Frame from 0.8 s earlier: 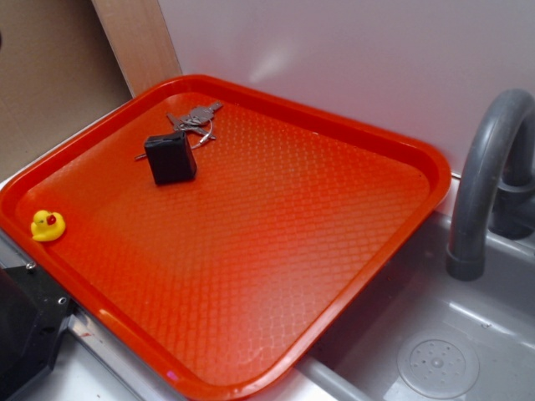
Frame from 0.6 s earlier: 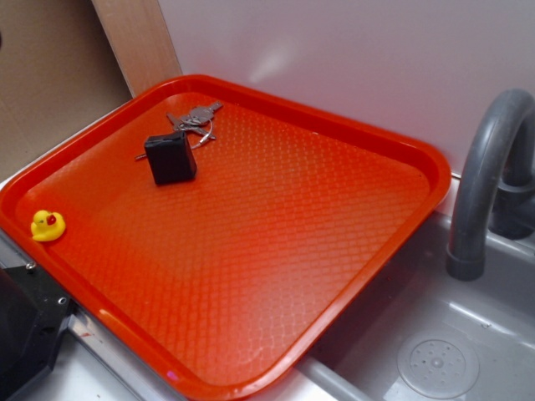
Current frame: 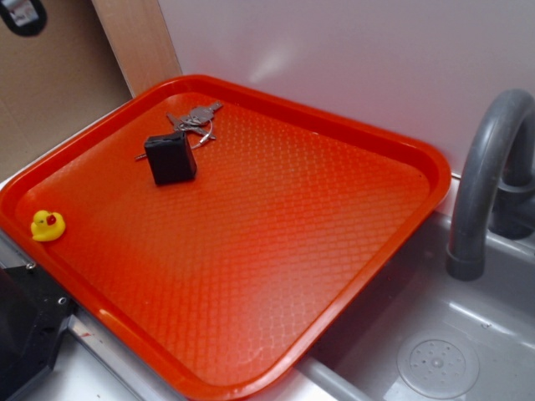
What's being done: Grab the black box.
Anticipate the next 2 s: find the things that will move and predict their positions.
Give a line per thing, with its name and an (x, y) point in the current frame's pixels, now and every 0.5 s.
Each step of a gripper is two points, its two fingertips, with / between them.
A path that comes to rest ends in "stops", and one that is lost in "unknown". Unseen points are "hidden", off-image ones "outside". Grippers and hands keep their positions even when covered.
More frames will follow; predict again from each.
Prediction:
black box: (171, 158) (171, 158) (171, 158) (171, 158) (159, 134)
robot's right gripper: outside/(38, 21) (74, 58)/(82, 91) (139, 98)/(144, 133) (183, 151)/(189, 186) (178, 142)/(180, 166)

